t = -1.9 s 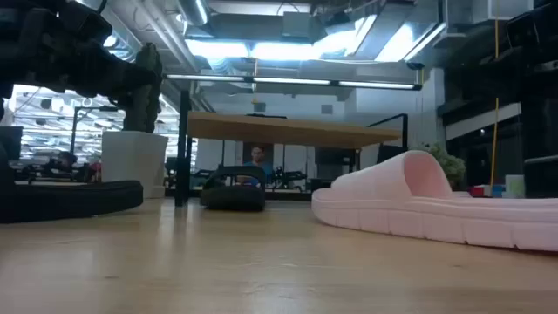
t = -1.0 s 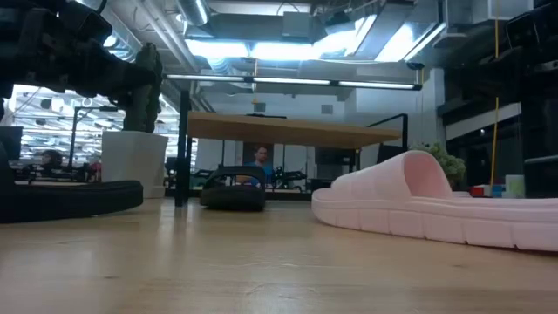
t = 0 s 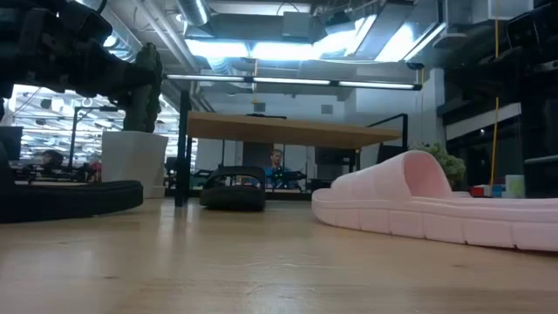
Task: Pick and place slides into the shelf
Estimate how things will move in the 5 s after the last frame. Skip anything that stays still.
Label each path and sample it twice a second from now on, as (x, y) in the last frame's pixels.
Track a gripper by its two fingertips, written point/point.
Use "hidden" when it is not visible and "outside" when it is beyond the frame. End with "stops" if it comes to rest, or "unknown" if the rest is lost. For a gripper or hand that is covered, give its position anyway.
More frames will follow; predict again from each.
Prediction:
robot's left gripper: (154, 76)/(154, 76) (154, 76)/(154, 76) (154, 76)/(154, 76) (154, 76)/(154, 76) (154, 76)/(154, 76) (154, 76)/(154, 76) (159, 79)/(159, 79) (164, 55)/(164, 55) (178, 46)/(178, 46) (191, 33)/(191, 33) (179, 20)/(179, 20)
robot's right gripper: (448, 74)/(446, 75) (448, 74)/(446, 75) (448, 74)/(446, 75) (448, 74)/(446, 75) (448, 74)/(446, 75) (448, 74)/(446, 74) (448, 70)/(446, 72) (448, 50)/(447, 50) (443, 33)/(443, 33) (430, 21)/(429, 21) (424, 30)/(424, 31)

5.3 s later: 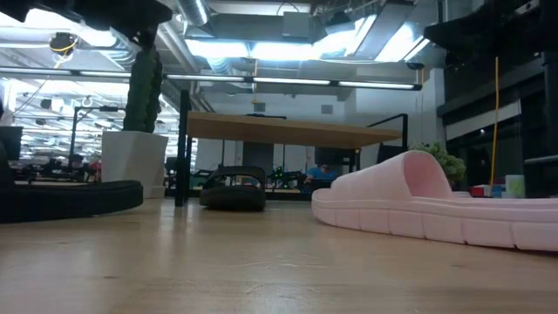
robot's left gripper: (169, 12)/(169, 12) outside outside (226, 20)/(226, 20) (238, 46)/(238, 46) (238, 79)/(238, 79) (219, 68)/(219, 68) (222, 103)/(222, 103) (228, 108)/(228, 108) (230, 106)/(232, 110) (224, 123)/(228, 136)
robot's right gripper: (426, 30)/(426, 30) (427, 33)/(426, 35) (426, 34)/(426, 35) (423, 47)/(422, 48) (418, 64)/(417, 65) (416, 56)/(415, 57) (417, 60)/(416, 60) (419, 68)/(417, 69) stops

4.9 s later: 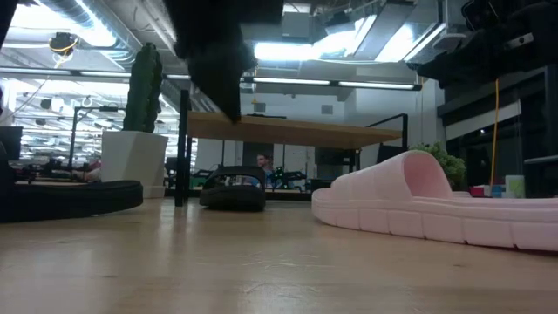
robot's left gripper: (231, 112)/(236, 123) (228, 141)/(235, 156) (240, 145)/(249, 157) (240, 124)/(249, 133) (236, 124)/(244, 130) (242, 150)/(248, 158) (237, 159)/(240, 171) (232, 165)/(234, 177) (231, 168)/(234, 180) (231, 169)/(234, 181) (233, 176)/(233, 177)

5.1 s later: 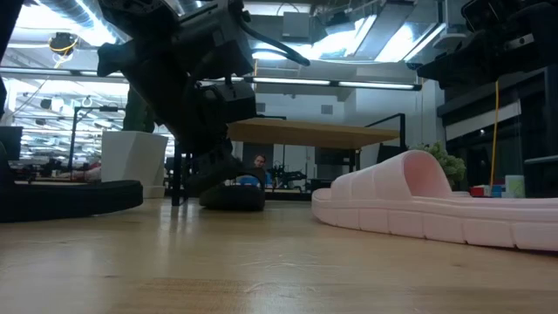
black slide sandal: (233, 190) (242, 187) (262, 134) (282, 80) (289, 30) (279, 33) (252, 66) (232, 79) (225, 87) (223, 86) (222, 80)
robot's left gripper: (233, 176)/(233, 177) (244, 165)/(244, 166) (272, 116)/(272, 116) (276, 47)/(276, 47) outside outside (244, 44)/(244, 44) (227, 56)/(227, 56) (223, 64)/(223, 64) (221, 68)/(221, 68) (219, 52)/(219, 52)

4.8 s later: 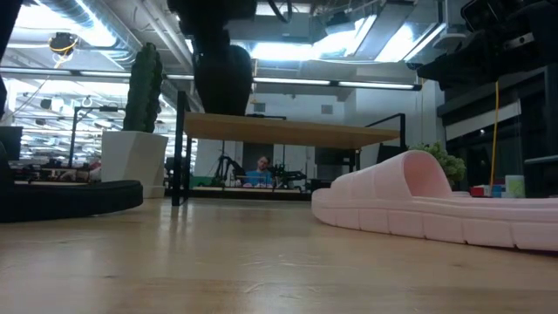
black slide sandal: (223, 82) (221, 78) (218, 81) (214, 87) (210, 93) (206, 97) (203, 101) stops
robot's left gripper: (221, 59)/(221, 59) (219, 53)/(219, 53) (208, 65)/(208, 65) (202, 74)/(202, 74) (206, 76)/(206, 76) (202, 82)/(202, 82) (198, 89)/(199, 91) (199, 88)/(202, 96) (206, 77)/(210, 88) (218, 48)/(222, 58) (200, 30)/(201, 33)

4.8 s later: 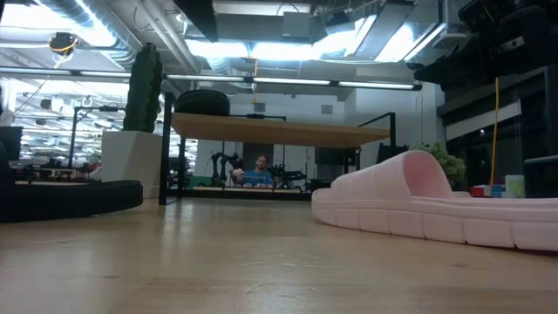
black slide sandal: (51, 196) (51, 196) (51, 196) (51, 196) (51, 196) (51, 196) (51, 196) (54, 196) (62, 195) (70, 189) (78, 183)
robot's left gripper: (212, 37)/(214, 42) (172, 17)/(170, 15) outside outside outside outside outside outside outside (38, 136)/(22, 160) (76, 150)/(67, 172)

